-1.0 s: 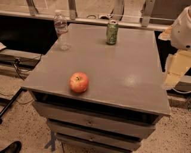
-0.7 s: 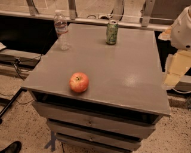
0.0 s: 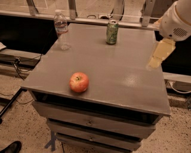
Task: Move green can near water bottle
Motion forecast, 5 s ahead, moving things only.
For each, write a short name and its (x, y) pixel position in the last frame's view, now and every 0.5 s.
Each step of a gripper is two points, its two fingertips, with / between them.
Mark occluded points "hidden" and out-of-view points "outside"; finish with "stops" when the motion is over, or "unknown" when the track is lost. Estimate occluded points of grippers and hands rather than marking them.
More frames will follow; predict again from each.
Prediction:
green soda can: (112, 32) (112, 32) (112, 32) (112, 32) (112, 32) (112, 32) (112, 31) (111, 28) (110, 27) (101, 30) (92, 32)
robot gripper with yellow fingers: (150, 68)/(154, 25) (134, 58)/(144, 23) (125, 51)/(137, 25) (117, 47)/(130, 26) (110, 44)/(121, 25) (106, 42)/(115, 26) (105, 37)/(112, 25) (106, 32)/(110, 23) (105, 30)/(109, 22) (97, 32)/(101, 25) (88, 35)/(93, 27)

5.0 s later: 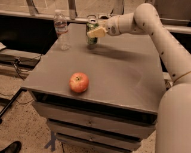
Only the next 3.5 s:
green soda can: (92, 32) (86, 34) (82, 35) (80, 37) (78, 38) stops
robot gripper with yellow fingers: (88, 35)/(93, 27) (82, 36)/(86, 28) (78, 39)/(82, 29) (76, 42)/(80, 30) (73, 45)/(78, 31) (80, 43)/(86, 28) (89, 39)/(97, 22) (96, 35)/(105, 17)

